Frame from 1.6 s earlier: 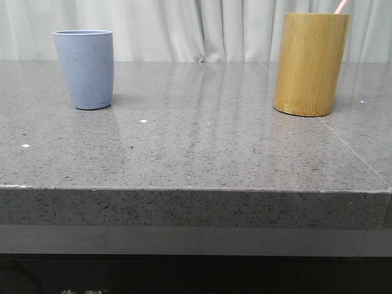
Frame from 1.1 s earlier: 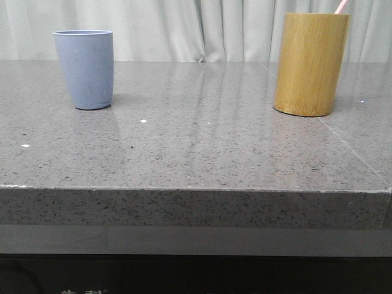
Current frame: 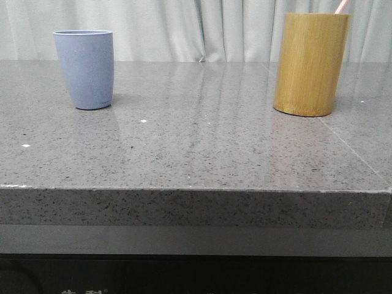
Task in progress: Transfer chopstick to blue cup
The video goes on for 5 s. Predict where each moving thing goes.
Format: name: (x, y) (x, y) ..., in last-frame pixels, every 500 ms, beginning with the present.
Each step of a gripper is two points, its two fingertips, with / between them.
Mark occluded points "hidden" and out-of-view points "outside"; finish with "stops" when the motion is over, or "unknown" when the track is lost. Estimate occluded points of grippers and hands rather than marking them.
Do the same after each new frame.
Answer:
blue cup: (86, 69) (86, 69) (86, 69) (86, 69) (86, 69) (86, 69) (87, 67) (117, 52) (177, 47) (191, 65) (189, 73)
black gripper: outside outside outside outside outside (30, 19)/(67, 18) (52, 42)/(77, 42) (84, 29)/(95, 29) (145, 24)/(155, 23) (161, 44)/(172, 43) (159, 53)/(171, 52)

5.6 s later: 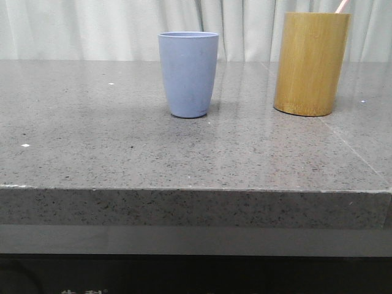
pink chopstick: (334, 18) (334, 18) (334, 18) (332, 14) (328, 6) hidden (187, 19) (180, 22) stops

